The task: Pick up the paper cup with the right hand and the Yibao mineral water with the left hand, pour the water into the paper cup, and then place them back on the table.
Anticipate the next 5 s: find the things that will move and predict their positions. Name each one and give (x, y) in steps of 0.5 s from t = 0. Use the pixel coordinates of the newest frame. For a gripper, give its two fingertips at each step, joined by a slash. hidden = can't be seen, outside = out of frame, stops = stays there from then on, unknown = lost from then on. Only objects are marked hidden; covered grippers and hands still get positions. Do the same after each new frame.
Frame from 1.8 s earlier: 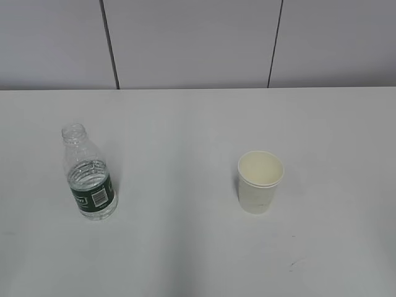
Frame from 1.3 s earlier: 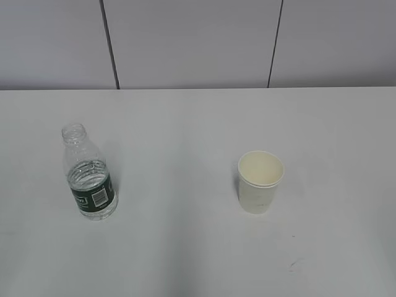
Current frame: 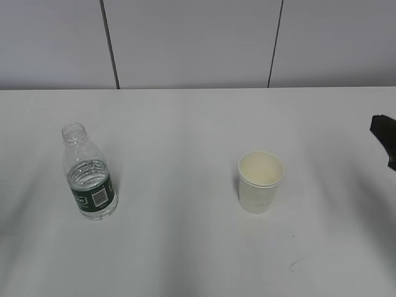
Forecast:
white paper cup: (260, 182) (260, 182) (260, 182) (260, 182) (260, 182) (258, 181) (256, 180) (255, 180) (254, 180) (254, 181) (244, 195)
robot's left gripper: outside (11, 180)/(37, 185) (53, 200)/(75, 211) (56, 215)/(78, 227) (52, 212)/(78, 226) (52, 212)/(78, 226) (53, 208)/(79, 222) (67, 191)/(92, 205) (86, 184)/(109, 199) (91, 186)/(107, 196) (95, 188)/(110, 198)
robot's right gripper: (374, 123)/outside (322, 171)/(354, 158) (289, 211)/(313, 191) (277, 225)/(299, 203) (258, 221)/(281, 196) (242, 199)/(265, 175) (238, 197)/(259, 176) (239, 198)/(255, 180) (239, 197)/(255, 180) (239, 197)/(254, 181) (231, 212)/(244, 192)

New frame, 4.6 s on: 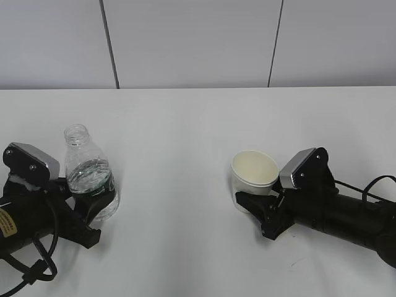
clear water bottle with green label: (91, 174) (97, 178) (102, 179) (105, 145) (109, 120) (116, 106) (120, 102) (122, 92) (125, 82) (126, 75) (126, 71)
white paper cup: (254, 181) (241, 199) (231, 204) (193, 205) (177, 190) (170, 173) (162, 168) (160, 168) (158, 168) (157, 170) (159, 174)
robot's left gripper: (92, 186)/(107, 196) (98, 190)/(112, 201) (103, 190)/(116, 202) (108, 157)/(121, 170) (108, 124)/(119, 140) (113, 103)/(121, 123) (118, 95)/(122, 117) (119, 76)/(123, 98) (121, 58)/(124, 81) (122, 45)/(125, 68) (121, 42)/(125, 65)
robot's right gripper: (239, 197)/(254, 181) (229, 218)/(240, 196) (219, 225)/(226, 200) (182, 228)/(188, 201) (171, 210)/(178, 187) (166, 196)/(171, 173) (158, 190)/(161, 168) (157, 193)/(155, 171) (157, 191)/(155, 169) (157, 191)/(155, 169) (162, 201)/(158, 178)

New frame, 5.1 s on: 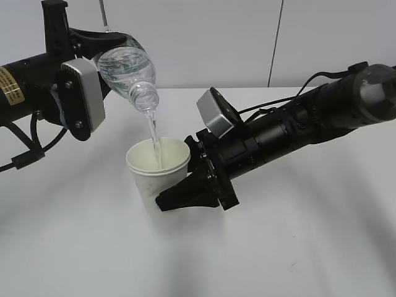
clear water bottle with green label: (126, 70) (126, 70) (126, 70) (126, 70) (126, 71) (126, 72) (126, 72) (126, 72) (124, 68) (116, 70) (116, 106)
robot's left gripper: (121, 42)/(125, 65) (121, 42)/(125, 65) (121, 42)/(124, 65) (121, 42)/(124, 65) (121, 43)/(124, 66) (122, 43)/(124, 66) (122, 43)/(124, 66) (122, 42)/(124, 65) (120, 42)/(125, 66) (114, 71)/(128, 86) (122, 124)/(134, 135)
robot's right gripper: (162, 201)/(158, 178) (162, 199)/(158, 176) (164, 202)/(159, 178) (164, 203)/(160, 178) (165, 203)/(160, 179) (165, 203)/(159, 178) (165, 203)/(160, 179) (165, 203)/(160, 179) (165, 204)/(159, 178) (163, 199)/(157, 172) (171, 198)/(165, 172)

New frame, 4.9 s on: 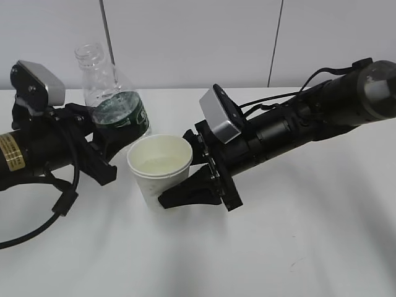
clear water bottle with green label: (116, 102) (117, 118) (119, 133) (121, 140) (127, 145) (136, 137) (142, 132) (140, 130) (139, 137) stops
white paper cup: (161, 173) (176, 172) (206, 149) (228, 153) (236, 153) (245, 140) (248, 138) (247, 145) (247, 145) (250, 147) (252, 148)
robot's left gripper: (121, 117)/(134, 128) (124, 133)/(136, 144) (122, 145)/(134, 156) (124, 154)/(135, 165) (127, 165)/(138, 175) (139, 149)/(150, 159) (146, 143)/(157, 152) (143, 142)/(153, 153) (140, 147)/(151, 157) (137, 147)/(152, 159) (134, 145)/(151, 158)
robot's right gripper: (165, 198)/(159, 172) (182, 195)/(177, 171) (207, 169)/(206, 150) (223, 173)/(225, 156) (227, 171)/(233, 154) (234, 154)/(244, 138) (235, 154)/(247, 139) (234, 159)/(246, 144) (235, 158)/(247, 144) (238, 159)/(250, 145) (240, 160)/(253, 147)

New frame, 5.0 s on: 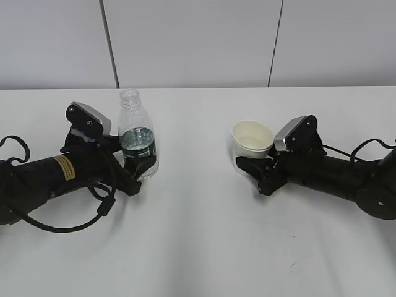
robot's left gripper: (134, 145)/(151, 158) (129, 146)/(146, 159) (112, 162)/(131, 176) (59, 162)/(82, 169) (16, 139)/(42, 142) outside/(6, 146) outside outside outside outside outside
robot's right gripper: (240, 160)/(253, 147) (238, 162)/(258, 144) (254, 182)/(277, 169) (303, 172)/(333, 169) (338, 163)/(370, 164) (384, 146)/outside (388, 151)/outside (390, 140)/outside outside outside outside

